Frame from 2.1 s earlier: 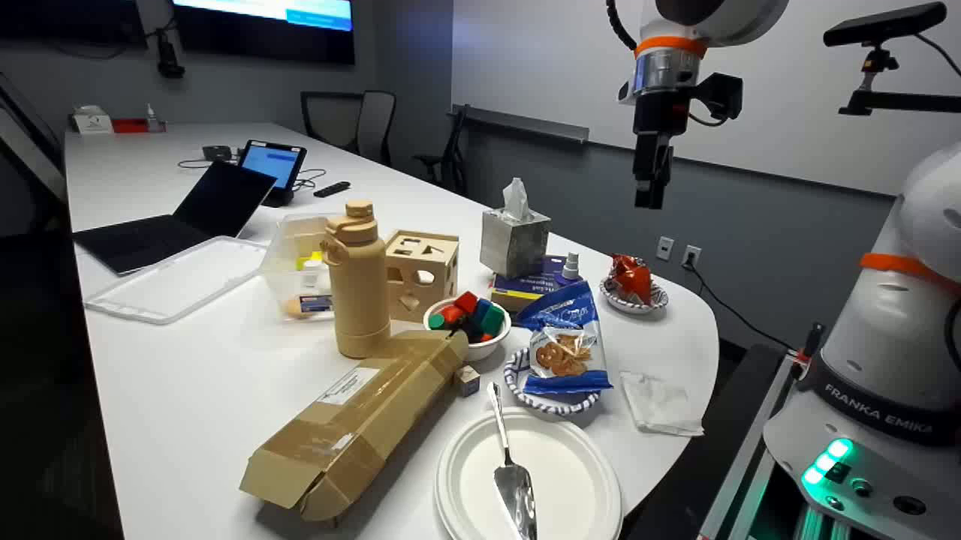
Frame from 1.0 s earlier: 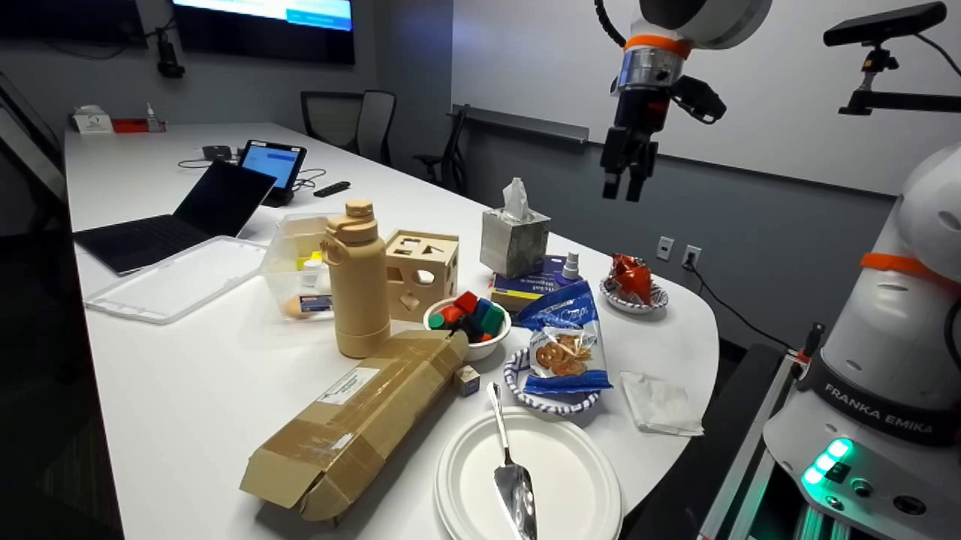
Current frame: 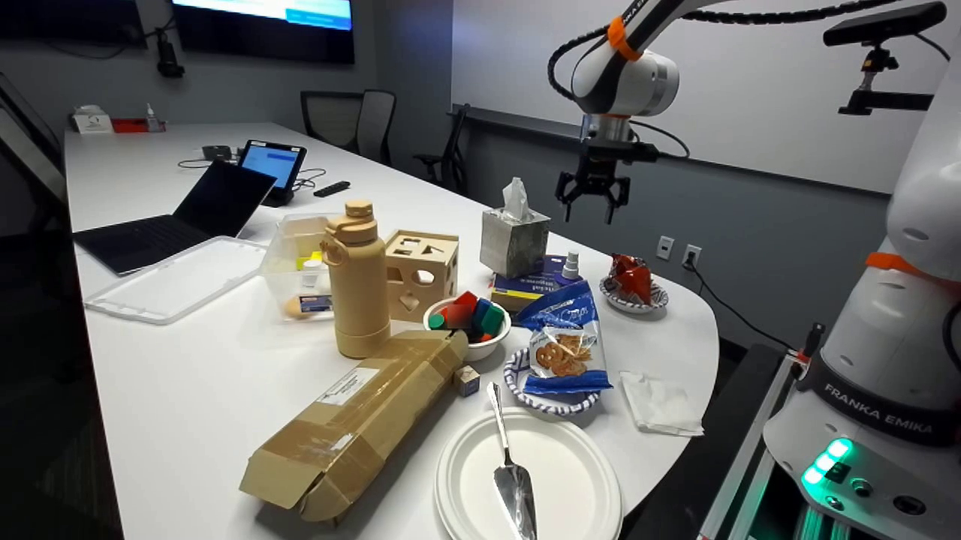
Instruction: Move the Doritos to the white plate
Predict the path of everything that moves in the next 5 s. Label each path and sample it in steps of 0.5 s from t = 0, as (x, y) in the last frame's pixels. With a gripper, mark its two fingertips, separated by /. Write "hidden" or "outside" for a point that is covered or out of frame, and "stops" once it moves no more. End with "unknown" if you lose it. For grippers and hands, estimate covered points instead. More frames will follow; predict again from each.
red Doritos bag: (631, 279) (631, 279) (631, 279) (630, 279) (630, 281) (629, 281) (634, 266) (635, 253) (615, 253) (578, 271) (578, 265)
gripper: (606, 223)/(568, 222) (624, 240)/(585, 239) (634, 251)/(595, 252) (637, 261)/(599, 266) (633, 272)/(606, 277) (620, 277)/(615, 278) (614, 270)/(613, 270) (629, 239)/(627, 240) (598, 242)/(596, 242) (565, 260)/(563, 260) (575, 259)/(573, 260)

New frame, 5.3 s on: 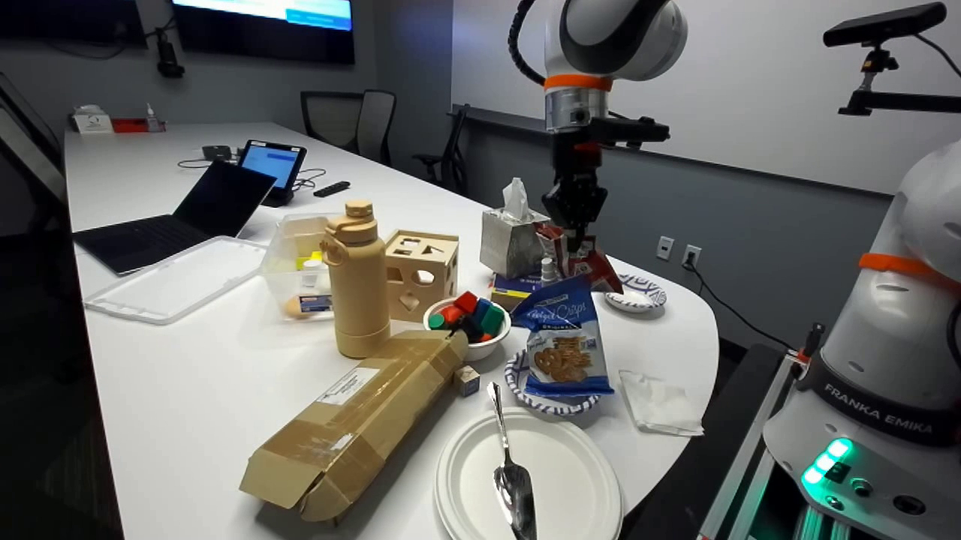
red Doritos bag: (578, 261) (565, 228) (542, 225) (527, 278) (524, 288) (513, 313) (518, 370) (530, 398) (533, 413) (531, 417) (529, 422)
gripper: (577, 252)/(576, 252) (570, 219)/(569, 219) (557, 215)/(556, 216) (540, 267)/(540, 267) (537, 276)/(538, 276) (527, 301)/(527, 302) (535, 361)/(535, 362) (545, 386)/(545, 387) (547, 399)/(547, 400) (544, 411)/(544, 412) (541, 410)/(537, 419)

